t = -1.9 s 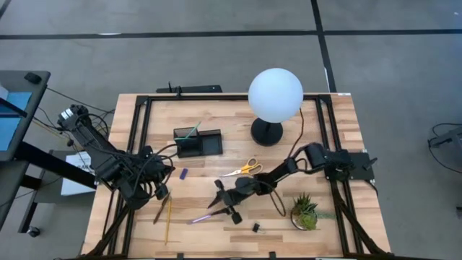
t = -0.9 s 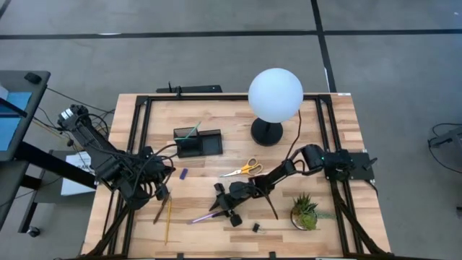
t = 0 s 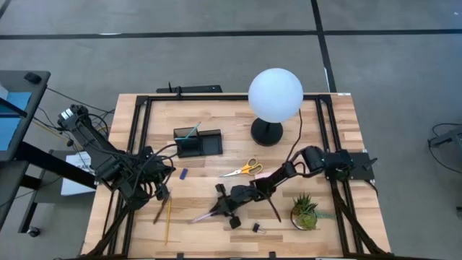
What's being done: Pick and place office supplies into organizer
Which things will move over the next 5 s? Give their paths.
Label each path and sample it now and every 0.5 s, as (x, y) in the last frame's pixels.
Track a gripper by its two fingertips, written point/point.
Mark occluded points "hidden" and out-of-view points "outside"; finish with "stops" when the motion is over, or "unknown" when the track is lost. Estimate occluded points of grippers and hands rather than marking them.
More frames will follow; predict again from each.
purple pen: (204, 217) (202, 172) (206, 133) (203, 133) (198, 133) hidden hidden hidden (184, 139) stops
robot's left gripper: (176, 169)/(176, 169) (176, 169)/(176, 169) (176, 162)/(176, 162) (175, 161)/(175, 161) (173, 159)/(173, 159) (173, 159)/(173, 159) (173, 159)/(173, 159) (172, 160)/(172, 160) (173, 161)/(173, 161) (173, 163)/(173, 163) (175, 193)/(175, 193)
robot's right gripper: (211, 211)/(210, 208) (200, 182)/(200, 179) (210, 134)/(211, 131) (210, 134)/(210, 131) (206, 130)/(206, 127) (202, 135)/(201, 132) (196, 133)/(195, 131) (197, 133)/(196, 131) (195, 132)/(190, 127) (190, 139)/(187, 133) (211, 172)/(210, 169)

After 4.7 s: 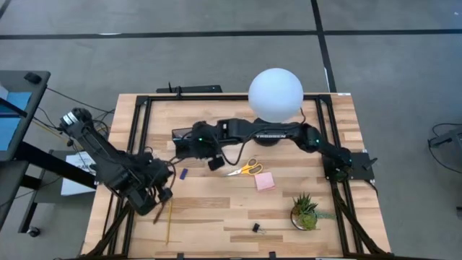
brown pen: (162, 208) (162, 208) (162, 208) (162, 208) (162, 207) (162, 195) (167, 175) (176, 148) (184, 122) (179, 122) (182, 125)
robot's left gripper: (174, 173)/(174, 173) (167, 203)/(167, 203) (153, 212)/(156, 215) (153, 215)/(157, 220) (157, 213)/(160, 217) (159, 208)/(160, 209) (156, 174)/(157, 175) (165, 142)/(166, 143) (180, 123)/(181, 124) stops
robot's right gripper: (199, 153)/(197, 148) (213, 178)/(211, 176) (211, 176)/(208, 174) (211, 176)/(209, 174) (207, 175)/(204, 173) (203, 174)/(201, 171) (212, 157)/(210, 154) (229, 135)/(227, 132) (236, 120)/(233, 117) (237, 132)/(234, 128) (230, 142)/(227, 138)

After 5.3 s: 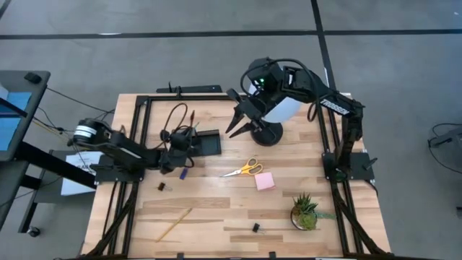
robot's left gripper: (191, 127)/(192, 128) (192, 126)/(194, 127) (192, 126)/(194, 127) (189, 125)/(194, 127) (192, 127)/(193, 127) (190, 121)/(190, 121) (170, 92)/(177, 97) (163, 93)/(168, 98) (171, 112)/(174, 117) (177, 116)/(179, 122) (180, 122)/(182, 128)
robot's right gripper: (230, 137)/(227, 134) (231, 134)/(228, 131) (232, 135)/(229, 131) (233, 135)/(230, 132) (233, 135)/(230, 132) (232, 127)/(229, 124) (233, 118)/(231, 115) (224, 132)/(222, 129) (224, 170)/(222, 168) (224, 194)/(222, 192) (220, 195)/(218, 194)

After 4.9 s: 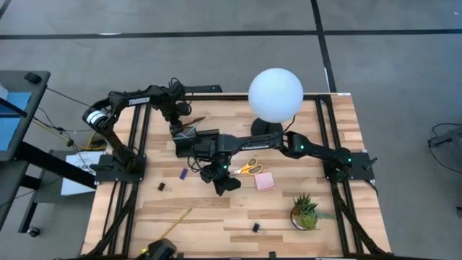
robot's left gripper: (179, 123)/(181, 129) (182, 117)/(184, 123) (179, 102)/(181, 108) (181, 110)/(183, 115) (180, 116)/(182, 121) (181, 121)/(183, 126) (183, 121)/(185, 127) (184, 121)/(185, 125) (184, 118)/(185, 123) (178, 112)/(179, 116) (179, 124)/(179, 128)

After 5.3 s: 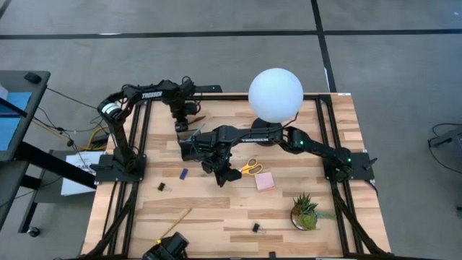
brown pen: (192, 122) (188, 122) hidden hidden hidden (183, 124) (186, 128) (189, 133) (190, 134) stops
robot's left gripper: (185, 122)/(185, 127) (187, 119)/(188, 125) (185, 119)/(187, 126) (182, 124)/(183, 125) (182, 123)/(182, 123) (171, 114)/(172, 114) (175, 117)/(175, 117) (190, 135)/(191, 135) (191, 133)/(191, 134) stops
robot's right gripper: (221, 187)/(219, 186) (221, 187)/(219, 186) (221, 188)/(220, 186) (222, 188)/(220, 186) (222, 188)/(221, 186) (227, 189)/(225, 188) (239, 205)/(237, 204) (250, 186)/(245, 185) (210, 123)/(207, 118) (196, 124)/(194, 120) (198, 124)/(196, 120)

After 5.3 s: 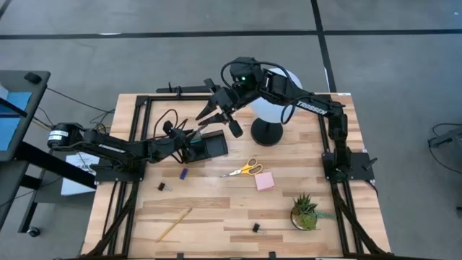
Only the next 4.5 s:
robot's left gripper: (193, 132)/(195, 135) (194, 133)/(195, 135) (193, 127)/(195, 129) (183, 148)/(184, 151) (178, 166)/(179, 168) (186, 186)/(187, 188) (189, 186)/(190, 187) stops
robot's right gripper: (199, 125)/(196, 121) (200, 126)/(198, 122) (211, 121)/(209, 117) (231, 175)/(229, 173) (238, 154)/(238, 151) (248, 160)/(248, 157) (260, 174)/(259, 171) (262, 177)/(261, 174) (260, 173)/(258, 168) (260, 166)/(258, 162)

